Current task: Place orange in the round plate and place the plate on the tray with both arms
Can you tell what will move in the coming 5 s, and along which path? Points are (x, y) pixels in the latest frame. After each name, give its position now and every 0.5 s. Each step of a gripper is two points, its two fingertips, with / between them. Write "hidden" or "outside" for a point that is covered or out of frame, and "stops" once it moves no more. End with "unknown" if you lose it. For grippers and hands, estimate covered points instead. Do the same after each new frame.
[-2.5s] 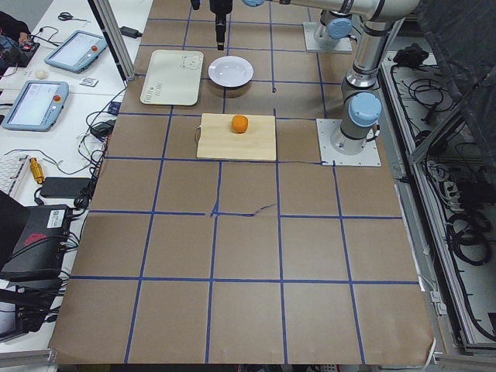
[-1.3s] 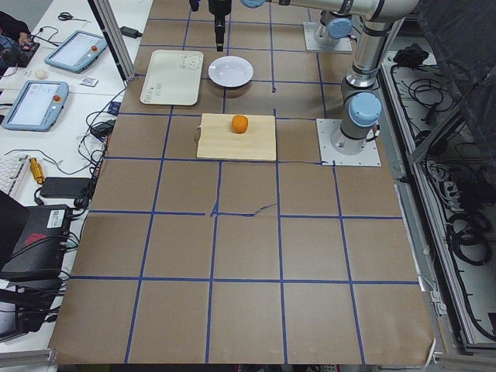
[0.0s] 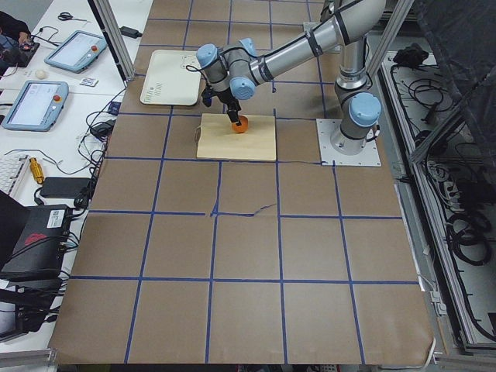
orange: (239, 124) (240, 124) (235, 112) (231, 90) (230, 68) stops
right gripper: (238, 126)/(239, 119) (238, 131)/(239, 121) (232, 120)/(234, 111) (228, 98)/(230, 89) (229, 75)/(230, 66) (229, 75)/(231, 65) (232, 70)/(233, 62) (237, 63)/(237, 57) (241, 56)/(241, 53) (238, 55)/(238, 51) (235, 54)/(235, 50)

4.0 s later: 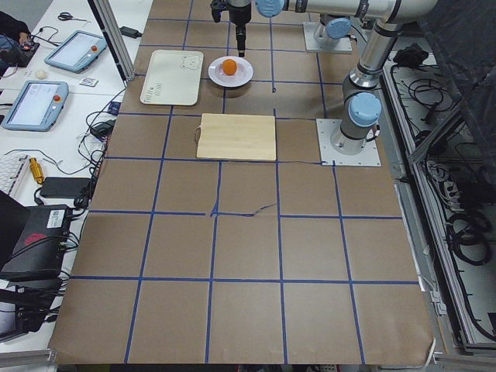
white round plate: (230, 71) (230, 71) (230, 71) (230, 71) (230, 71) (230, 71) (230, 71) (230, 71) (230, 71) (229, 71) (225, 63)
left gripper: outside outside outside (232, 49)/(237, 50) (233, 55)/(239, 57) (235, 57)/(239, 57) (236, 59)/(239, 57) (237, 61)/(239, 58) (237, 62)/(239, 59) (236, 62)/(238, 58) (232, 54)/(234, 50)

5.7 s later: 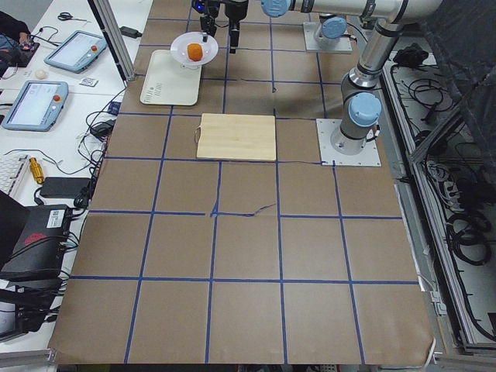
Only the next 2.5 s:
orange: (195, 52) (178, 59) (172, 67) (174, 73) stops
white round plate: (194, 49) (177, 58) (171, 64) (172, 69) stops
left gripper: (205, 41)/(208, 37) (188, 50)/(191, 46) (182, 56)/(185, 52) (182, 58)/(186, 54) (181, 49)/(187, 47) (180, 34)/(188, 34)

